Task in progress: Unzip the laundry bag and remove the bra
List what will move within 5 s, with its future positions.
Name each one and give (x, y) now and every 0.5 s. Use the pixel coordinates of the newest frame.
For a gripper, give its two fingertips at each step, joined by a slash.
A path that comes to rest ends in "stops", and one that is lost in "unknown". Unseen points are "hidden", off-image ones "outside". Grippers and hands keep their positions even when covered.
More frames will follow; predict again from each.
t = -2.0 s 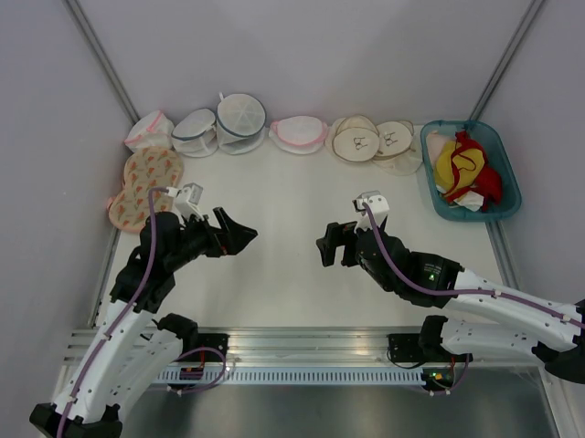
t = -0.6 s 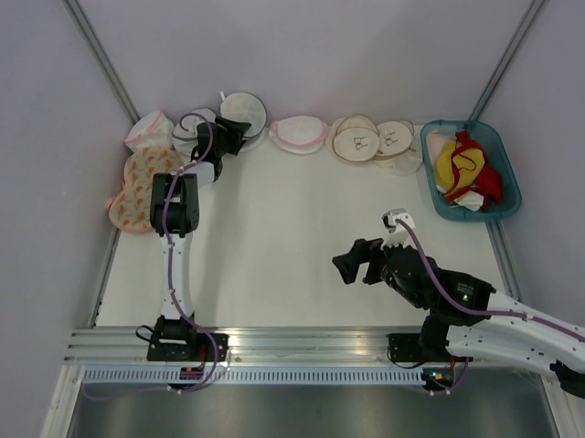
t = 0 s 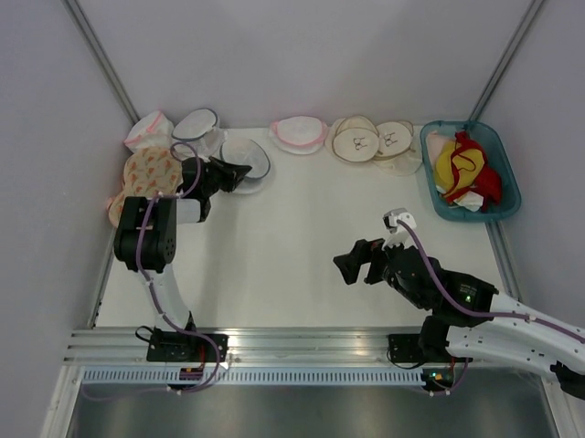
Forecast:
white mesh laundry bag with blue zipper: (244, 165) (299, 220) (313, 250) (321, 259) (322, 264) (321, 259) (335, 249) (344, 249) stops
robot's left gripper: (251, 168)/(251, 168) (297, 234)/(297, 234) (307, 262)/(307, 262) (317, 263)/(317, 263) (313, 267)/(313, 267) (304, 252)/(308, 256) (272, 202)/(284, 203) (293, 278)/(303, 272) (324, 274)/(334, 265) (320, 249)/(333, 241) (325, 276)/(339, 268)
robot's right gripper: (336, 257)/(364, 249) (340, 233)/(371, 231) (346, 227)/(366, 230) (341, 232)/(359, 231) (340, 240)/(359, 238) (336, 247)/(336, 247) (351, 246)/(351, 246) (361, 250)/(361, 250) (357, 246)/(357, 246) stops

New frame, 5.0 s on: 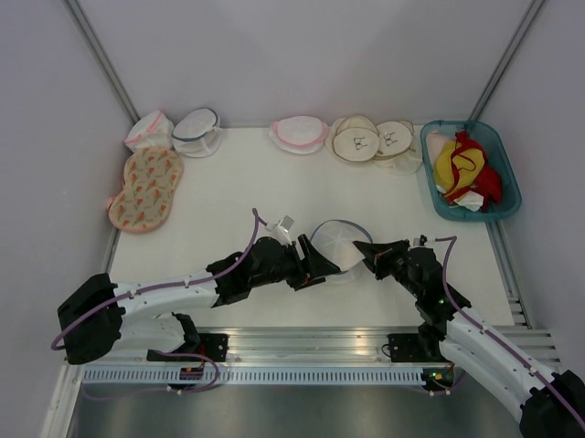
white mesh laundry bag with blue zipper: (340, 251) (341, 249) (336, 247) (285, 217) (303, 215) (311, 224) (319, 228) (327, 230) (335, 247) (344, 245) (346, 243)
robot's left gripper: (326, 277)/(339, 269) (318, 267)/(333, 257) (318, 235)/(319, 235) (287, 206)/(287, 206) (297, 214)/(297, 214) (300, 209)/(300, 209) (313, 216)/(313, 216) (303, 225)/(304, 206) (296, 254)/(312, 241) (294, 257)/(310, 244) (329, 259)/(341, 241)
robot's right gripper: (354, 245)/(354, 245) (354, 245)/(354, 245) (353, 247)/(353, 248) (347, 241)/(359, 256) (346, 257)/(355, 269) (336, 244)/(345, 250) (338, 244)/(339, 244) (348, 237)/(348, 237) (356, 235)/(356, 235) (360, 238)/(360, 238) (358, 240)/(358, 240)

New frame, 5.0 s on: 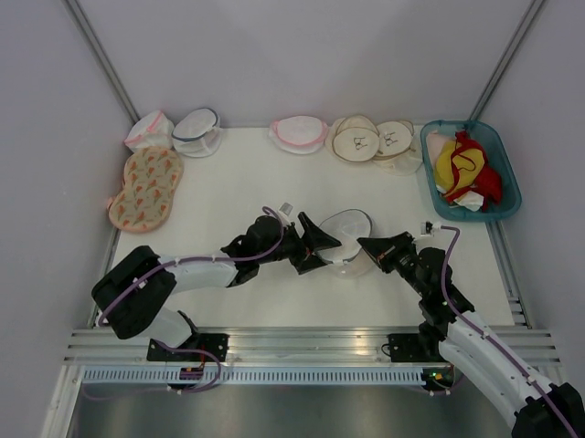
white mesh laundry bag with blue zipper: (346, 243) (345, 241) (340, 239) (341, 239) (342, 240) (343, 241) (339, 239) (329, 227) (324, 229) stops
robot's left gripper: (328, 260)/(340, 243) (337, 247)/(337, 247) (334, 238)/(334, 238) (334, 238)/(334, 238) (336, 239)/(336, 239) (336, 239)/(336, 239) (333, 239)/(333, 239) (322, 223)/(322, 223) (314, 232)/(314, 232) (315, 236)/(315, 236) (313, 237)/(313, 237)
robot's right gripper: (359, 240)/(359, 240) (359, 239)/(359, 239) (348, 245)/(354, 250) (348, 249)/(352, 252) (348, 251)/(351, 253) (349, 251)/(349, 251) (353, 252)/(353, 252) (376, 256)/(376, 256) (345, 249)/(356, 251) (335, 250)/(342, 252) (331, 252)/(338, 254)

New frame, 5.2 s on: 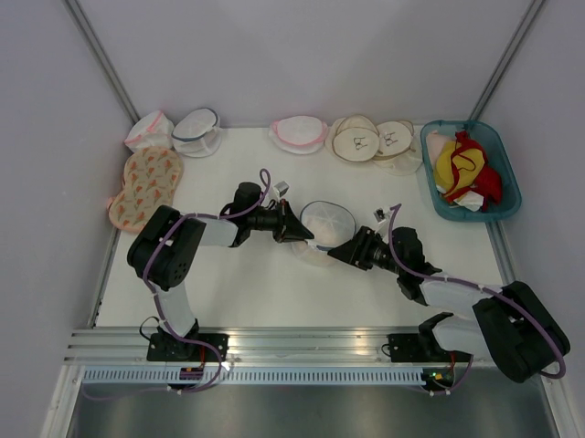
white mesh laundry bag with blue zipper: (324, 234) (324, 234) (325, 235) (327, 233) (329, 231) (327, 230) (333, 236) (339, 241) (331, 237) stops
robot's left gripper: (313, 237)/(313, 237) (313, 237)/(313, 237) (313, 238)/(313, 238) (313, 238)/(313, 238) (292, 225)/(306, 214) (304, 274)/(323, 263) (320, 241)/(337, 227) (329, 236)/(330, 236) (312, 225)/(312, 225) (310, 233)/(310, 233) (301, 243)/(314, 240)
robot's right gripper: (329, 252)/(336, 254) (329, 251)/(332, 252) (332, 252)/(332, 252) (338, 254)/(338, 254) (345, 253)/(345, 253) (334, 250)/(334, 250) (331, 252)/(331, 252) (330, 255)/(330, 255) (337, 256)/(337, 256) (358, 254)/(358, 254) (371, 241)/(371, 241)

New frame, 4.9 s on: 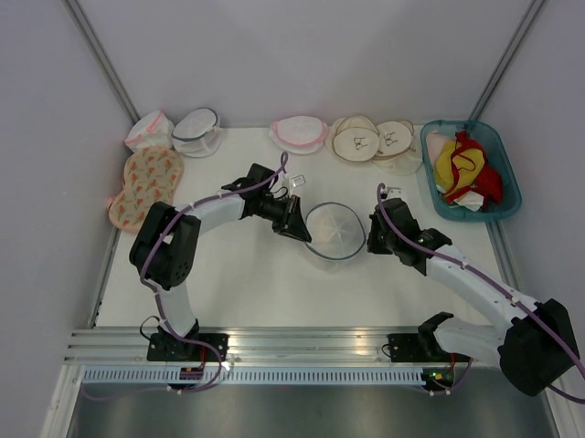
white mesh laundry bag with blue zipper: (333, 236) (326, 234) (318, 241) (324, 250) (319, 246) (316, 240) (323, 240) (329, 237) (329, 233) stops
robot's left gripper: (309, 241)/(311, 240) (275, 233)/(297, 229) (292, 272)/(311, 260) (308, 251)/(310, 250) (303, 241)/(303, 241) (305, 233)/(305, 233) (310, 241)/(310, 241) (304, 241)/(315, 241) (271, 218)/(292, 216) (244, 224)/(268, 216) (243, 233)/(266, 224)
robot's right gripper: (370, 241)/(370, 241) (357, 247)/(357, 247) (310, 272)/(310, 272) (307, 272)/(307, 272) (313, 277)/(313, 277) (347, 260)/(347, 260) (367, 235)/(367, 235) (373, 228)/(373, 228) (365, 229)/(398, 226) (316, 251)/(345, 236) (317, 242)/(339, 231)

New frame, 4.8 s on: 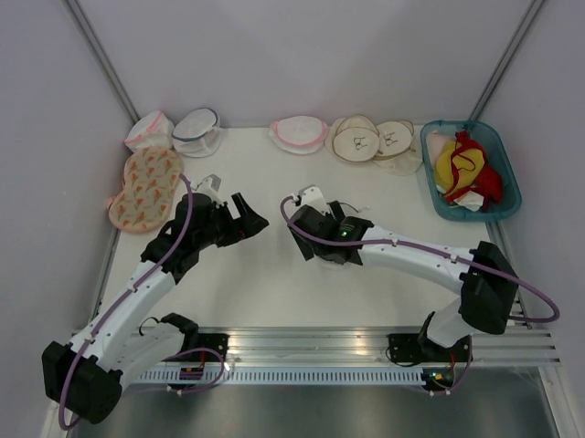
white mesh laundry bag with blue zipper: (334, 235) (334, 233) (339, 230) (338, 228) (337, 227) (338, 227) (341, 227) (322, 228) (313, 233) stops
beige bra: hidden hidden hidden hidden hidden (342, 233) (341, 228) (314, 225) (302, 230) stops
robot's left gripper: (244, 231)/(266, 222) (243, 236)/(266, 226) (247, 239)/(268, 229) (277, 234)/(292, 225) (300, 223)/(313, 215) (311, 221)/(319, 218) (309, 222)/(309, 222) (285, 206)/(285, 206) (279, 232)/(279, 232) (277, 234)/(277, 234) (276, 239)/(276, 239)
robot's right gripper: (312, 243)/(338, 230) (329, 235)/(329, 235) (340, 228)/(340, 228) (358, 220)/(358, 220) (358, 223)/(358, 223) (360, 222)/(360, 222) (371, 221)/(371, 221) (401, 225)/(428, 238) (340, 228)/(359, 228) (306, 237)/(324, 232) (297, 228)/(297, 228)

